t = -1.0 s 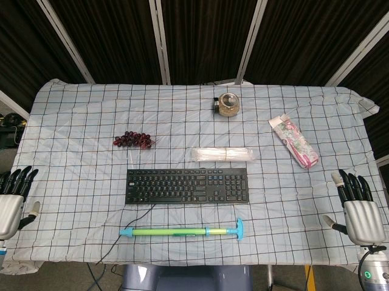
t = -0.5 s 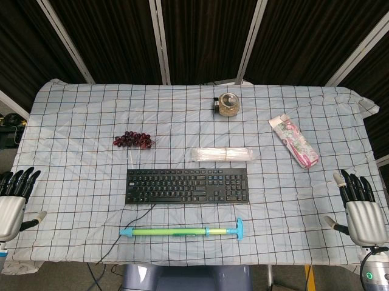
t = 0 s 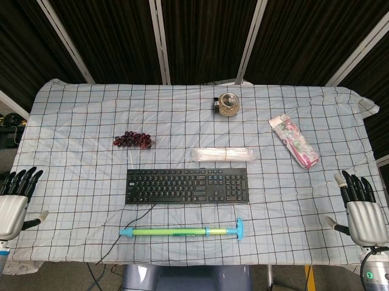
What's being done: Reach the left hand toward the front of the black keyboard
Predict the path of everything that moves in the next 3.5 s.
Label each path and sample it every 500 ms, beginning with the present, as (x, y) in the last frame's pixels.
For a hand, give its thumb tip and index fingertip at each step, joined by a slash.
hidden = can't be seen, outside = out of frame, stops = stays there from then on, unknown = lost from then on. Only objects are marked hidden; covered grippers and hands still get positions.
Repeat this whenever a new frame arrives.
left robot hand: (47, 212)/(43, 170) (64, 210)/(69, 175) (96, 214)/(111, 189) (115, 218)/(129, 194) (125, 217)/(140, 193) stops

